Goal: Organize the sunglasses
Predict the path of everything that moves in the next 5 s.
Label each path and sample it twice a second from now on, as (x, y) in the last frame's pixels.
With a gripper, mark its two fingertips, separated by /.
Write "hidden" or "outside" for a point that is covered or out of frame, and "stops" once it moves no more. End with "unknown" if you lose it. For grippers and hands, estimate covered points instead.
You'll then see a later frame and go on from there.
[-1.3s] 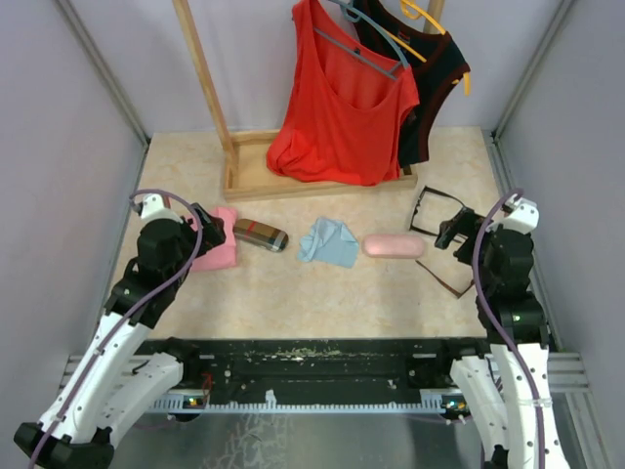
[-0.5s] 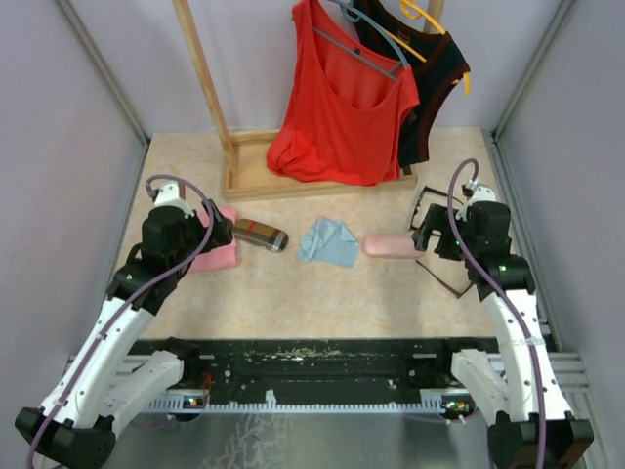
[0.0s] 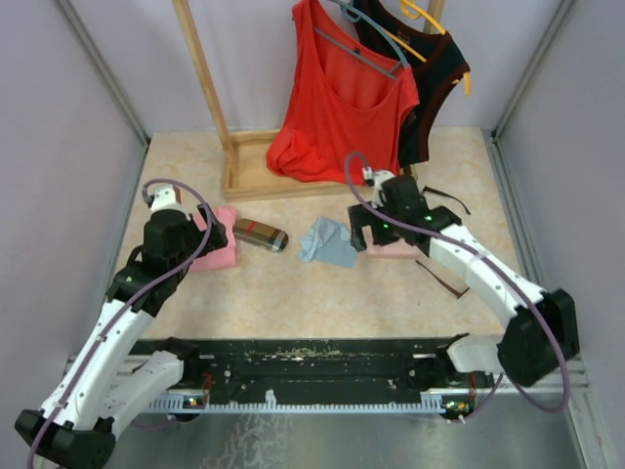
plaid glasses case: (260, 234) (260, 234) (260, 234) (260, 234) (260, 234) (260, 234) (260, 234) (260, 234) (260, 234) (276, 218) (313, 211)
robot's left gripper: (188, 237)/(221, 226) (175, 245)/(208, 230) (169, 246)/(201, 230) (166, 247)/(198, 231) (167, 247)/(199, 231) (168, 247)/(200, 231) (169, 247)/(201, 232) (169, 247)/(201, 232) (169, 247)/(201, 232) (167, 237)/(199, 224) (214, 221)/(242, 224)
robot's right gripper: (352, 242)/(383, 232) (293, 221)/(316, 203) (258, 228)/(276, 206) (250, 238)/(266, 217) (250, 243)/(263, 223) (254, 248)/(267, 229) (254, 248)/(266, 229) (253, 248)/(266, 228) (255, 244)/(264, 230) (258, 222)/(271, 207) (305, 215)/(322, 203)

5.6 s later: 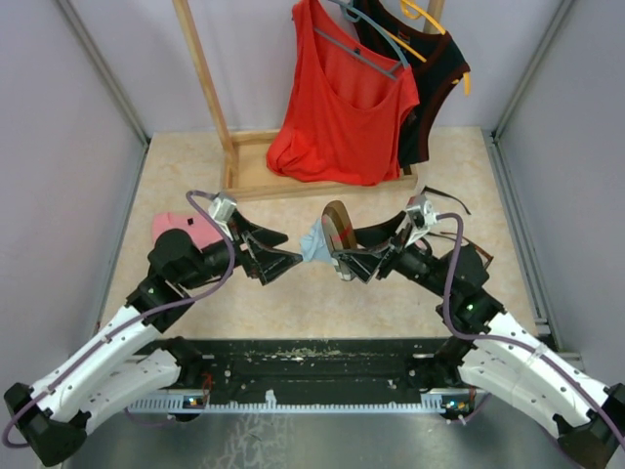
plaid glasses case: (340, 240) (325, 246) (315, 249) (310, 260) (301, 254) (298, 254) (294, 255) (293, 253) (295, 242) (297, 218) (307, 209)
robot's left gripper: (287, 237)/(301, 255) (290, 232)/(295, 267) (291, 237)/(291, 279) (288, 237)/(286, 282) (292, 234)/(288, 279) (296, 233)/(292, 277) (296, 233)/(292, 277) (296, 238)/(293, 268) (291, 222)/(295, 248) (282, 204)/(295, 223) (281, 203)/(298, 230)
robot's right gripper: (335, 248)/(345, 231) (323, 257)/(327, 237) (313, 263)/(312, 237) (310, 278)/(307, 248) (301, 272)/(298, 243) (298, 272)/(294, 243) (294, 273)/(290, 244) (293, 272)/(290, 243) (295, 250)/(300, 225) (297, 225)/(312, 206) (300, 222)/(316, 204)

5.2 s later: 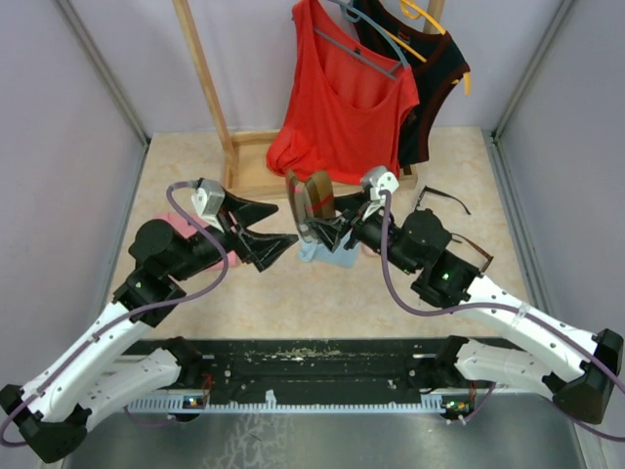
plaid glasses case: (311, 205) (325, 224) (301, 266) (294, 279) (290, 286) (288, 288) (287, 290) (288, 292) (291, 295) stops
robot's left gripper: (278, 207)/(296, 234) (238, 217)/(266, 230) (217, 233)/(248, 236) (222, 245)/(252, 247) (223, 249)/(253, 251) (224, 251)/(254, 253) (225, 253)/(255, 254) (225, 254)/(255, 255) (228, 258)/(258, 258) (242, 274)/(267, 273) (243, 292)/(265, 286)
robot's right gripper: (308, 216)/(326, 199) (322, 228)/(339, 209) (307, 274)/(310, 251) (303, 286)/(299, 266) (295, 285)/(289, 267) (290, 285)/(284, 267) (291, 289)/(284, 272) (292, 295)/(283, 270) (299, 310)/(292, 280) (305, 305)/(317, 280) (320, 273)/(334, 262)

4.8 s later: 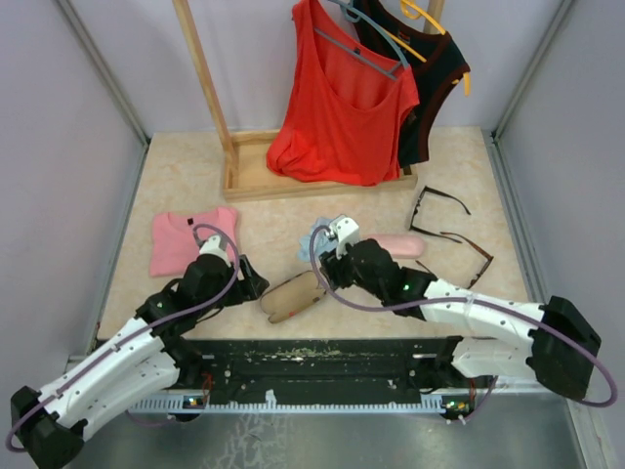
plaid glasses case: (292, 296) (292, 296) (292, 296) (291, 294) (284, 277) (277, 260) (276, 255) stops
robot's left gripper: (245, 287)/(267, 282) (242, 290)/(264, 285) (241, 289)/(263, 284) (240, 288)/(262, 282) (233, 273)/(256, 267) stops
robot's right gripper: (321, 268)/(336, 257) (313, 282)/(323, 274) (309, 277)/(317, 270) (312, 274)/(314, 273) (310, 262)/(311, 261) (305, 247)/(306, 247) (296, 244)/(307, 238) (318, 225)/(330, 222) (312, 236)/(324, 234) (316, 241)/(322, 239) (336, 235)/(336, 235)

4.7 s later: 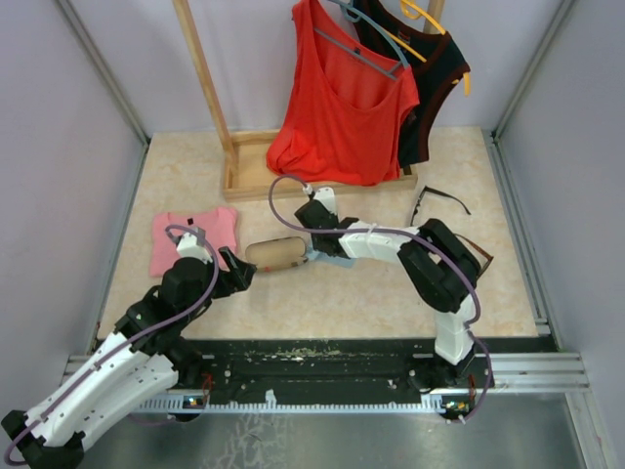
plaid glasses case: (276, 254) (276, 254) (276, 254) (276, 254) (276, 254) (276, 254) (285, 252) (301, 252) stops
light blue cleaning cloth: (325, 240) (330, 259) (334, 299) (343, 301) (343, 301) (343, 301) (343, 301) (343, 301) (343, 301) (343, 301) hidden
robot's left gripper: (229, 272)/(254, 267) (229, 272)/(255, 266) (233, 273)/(258, 267) (235, 276)/(261, 270) (237, 273)/(263, 266) (242, 267)/(262, 261) (258, 263)/(275, 258) (275, 259)/(291, 255) (276, 262)/(297, 257) (258, 251)/(282, 247) (256, 273)/(278, 271)
robot's right gripper: (324, 238)/(325, 238) (329, 247)/(330, 247) (321, 295)/(327, 292) (354, 280)/(367, 277) (340, 271)/(353, 268) (338, 274)/(351, 271) (341, 274)/(354, 272) (348, 277)/(361, 274) (355, 274)/(370, 272) (348, 291)/(362, 285) (334, 295)/(347, 288)

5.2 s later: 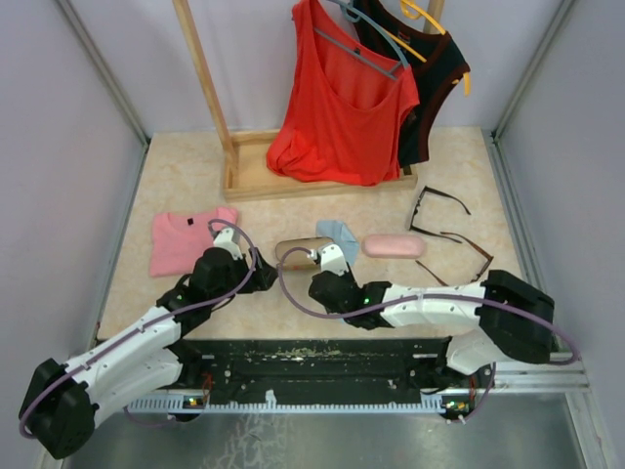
robot's left gripper: (256, 273)/(278, 271) (256, 276)/(277, 275) (256, 277)/(278, 275) (257, 277)/(278, 276) (267, 279)/(285, 280) (266, 277)/(284, 279) (265, 279)/(283, 281) (264, 280)/(283, 282) (266, 282)/(285, 285) (287, 292)/(305, 299) (305, 286)/(322, 293)
robot's right gripper: (328, 293)/(340, 287) (332, 293)/(343, 289) (338, 292)/(344, 290) (342, 290)/(343, 290) (352, 290)/(357, 288) (327, 293)/(341, 288) (333, 296)/(345, 292) (342, 293)/(344, 293) (354, 291)/(354, 291) (373, 295)/(373, 295) (373, 298)/(373, 298)

